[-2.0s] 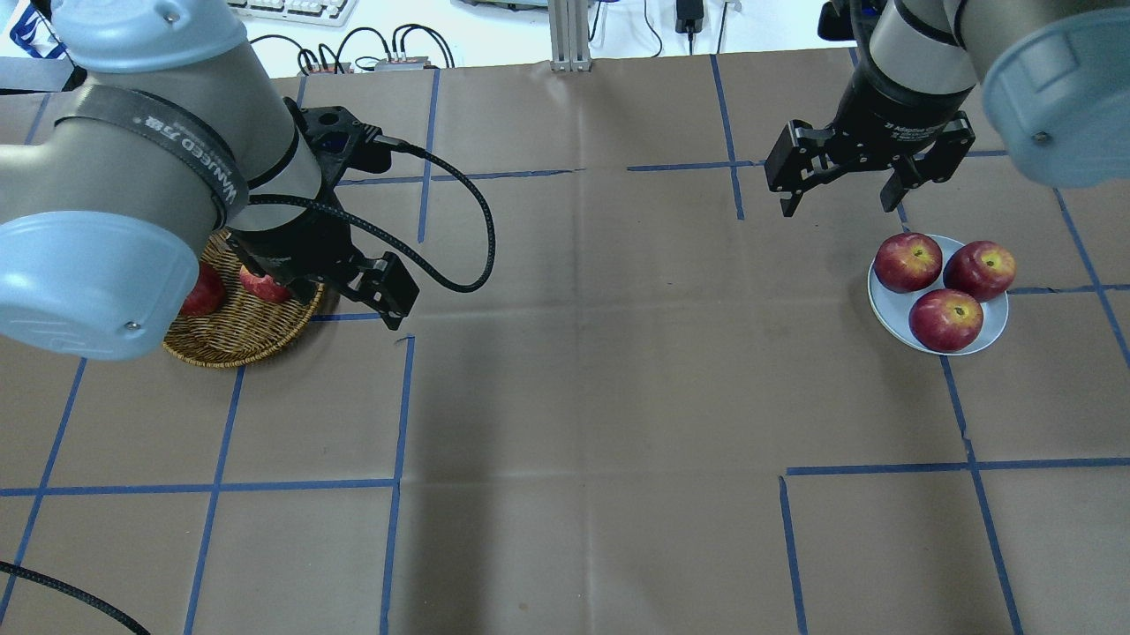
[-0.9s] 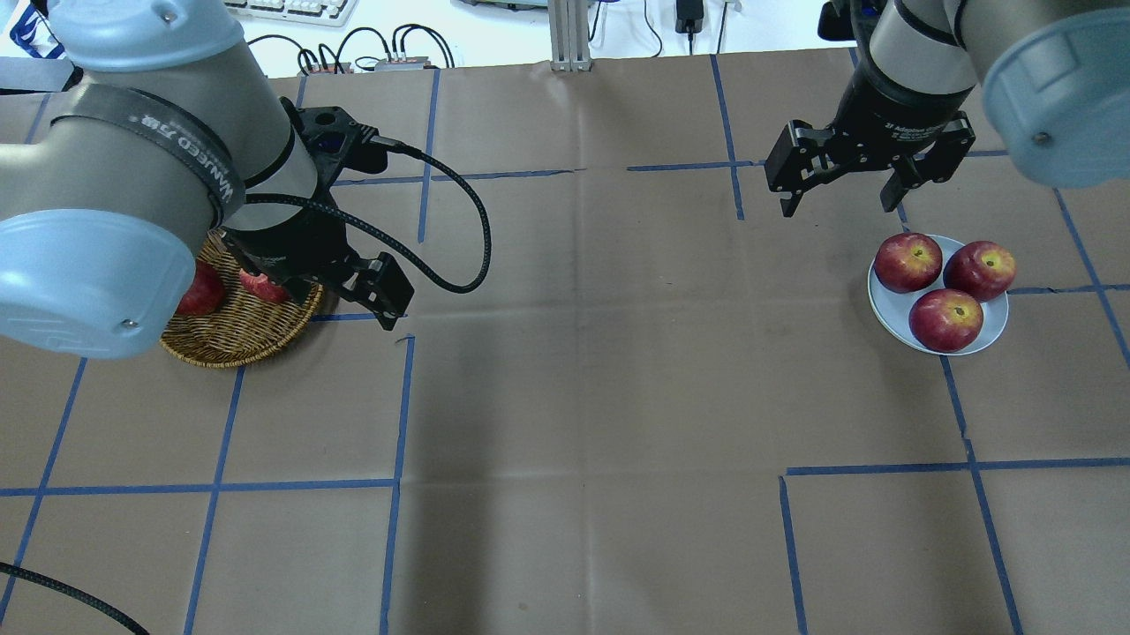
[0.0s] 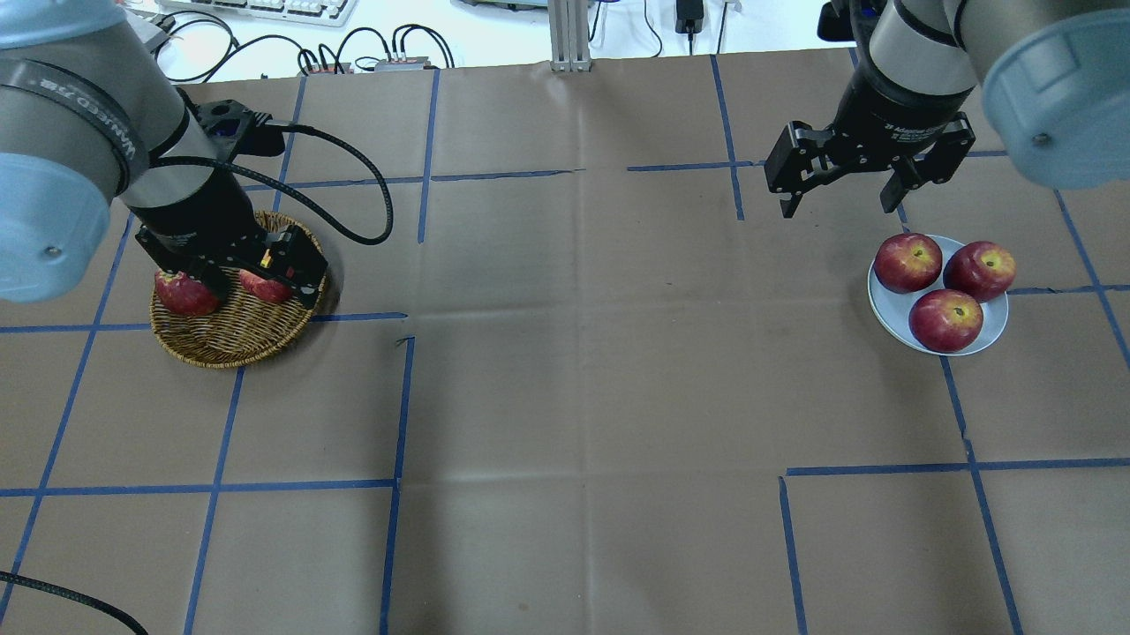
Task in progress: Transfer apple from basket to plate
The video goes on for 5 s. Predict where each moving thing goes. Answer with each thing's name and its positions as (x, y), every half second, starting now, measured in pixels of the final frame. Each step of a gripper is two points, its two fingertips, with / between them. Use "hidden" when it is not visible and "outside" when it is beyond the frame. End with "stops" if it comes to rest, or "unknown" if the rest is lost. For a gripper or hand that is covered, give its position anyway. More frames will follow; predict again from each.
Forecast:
red and yellow apple: (268, 275) (268, 275) (268, 275) (268, 275) (265, 275) (265, 267) (331, 244) (476, 249) (551, 275) (568, 284) (577, 288)
robot's left gripper: (234, 292)/(313, 300) (235, 246)/(298, 264) (239, 240)/(292, 259) (243, 258)/(294, 274) (253, 271)/(296, 284) (261, 264)/(289, 273) (325, 234)/(358, 241) (465, 246)/(500, 249) (554, 279)/(588, 281) (563, 284)/(596, 286) (560, 284)/(598, 286)

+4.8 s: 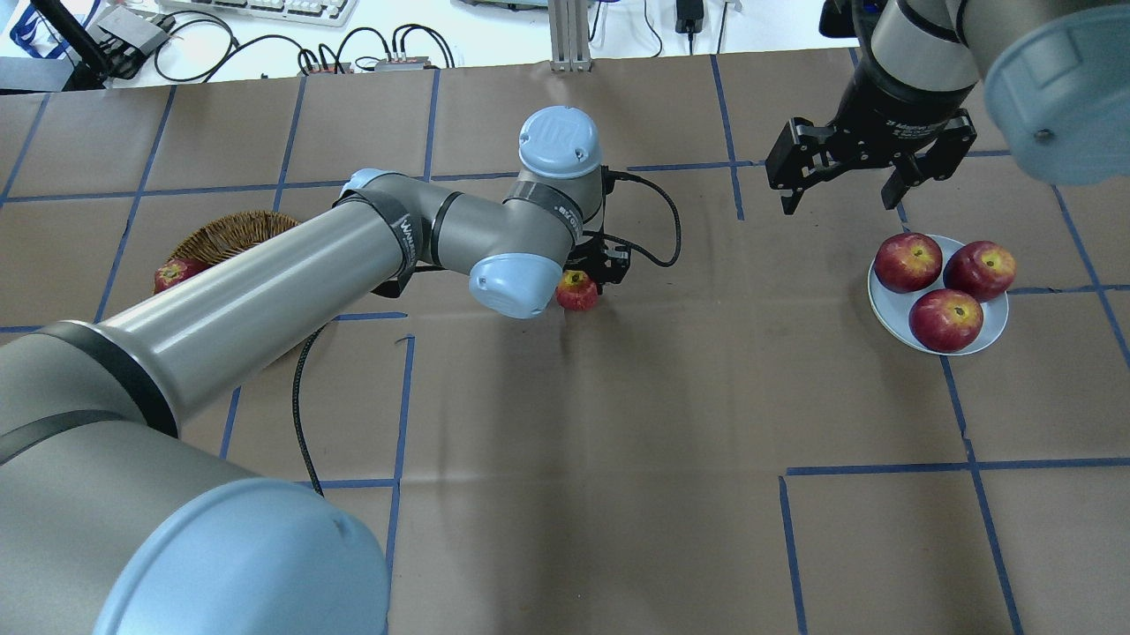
red and yellow apple: (577, 289) (576, 287) (576, 284) (576, 284) (576, 284) (576, 284) (576, 285) (576, 287) (576, 289) (597, 265) (698, 233)
robot's left gripper: (562, 285)/(596, 287) (550, 277)/(608, 280) (516, 252)/(582, 256) (399, 243)/(477, 254) (314, 265)/(403, 275) stops
robot's right gripper: (790, 205)/(883, 201) (790, 206)/(882, 202) (789, 207)/(881, 202) (787, 206)/(879, 202) (741, 203)/(829, 203) (623, 221)/(702, 224) (563, 245)/(631, 251) (548, 273)/(609, 276) (553, 285)/(609, 288) (567, 269)/(603, 272) (665, 222)/(703, 225)

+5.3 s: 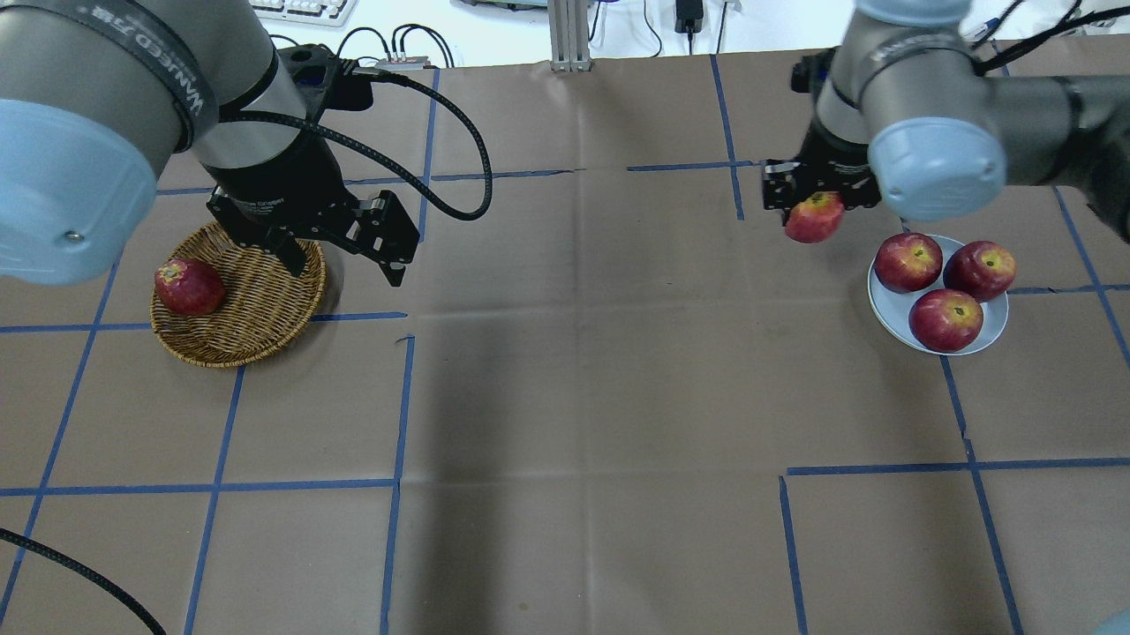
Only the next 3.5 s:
red and yellow apple: (814, 215) (971, 240) (1003, 264) (983, 265) (967, 264) stops
robot's right gripper: (785, 218)/(825, 218) (945, 240)/(986, 237) (972, 264)/(1012, 261) (945, 264)/(983, 260) (938, 255)/(1005, 248) (952, 202)/(1027, 192) (881, 195)/(971, 191) (804, 219)/(897, 215)

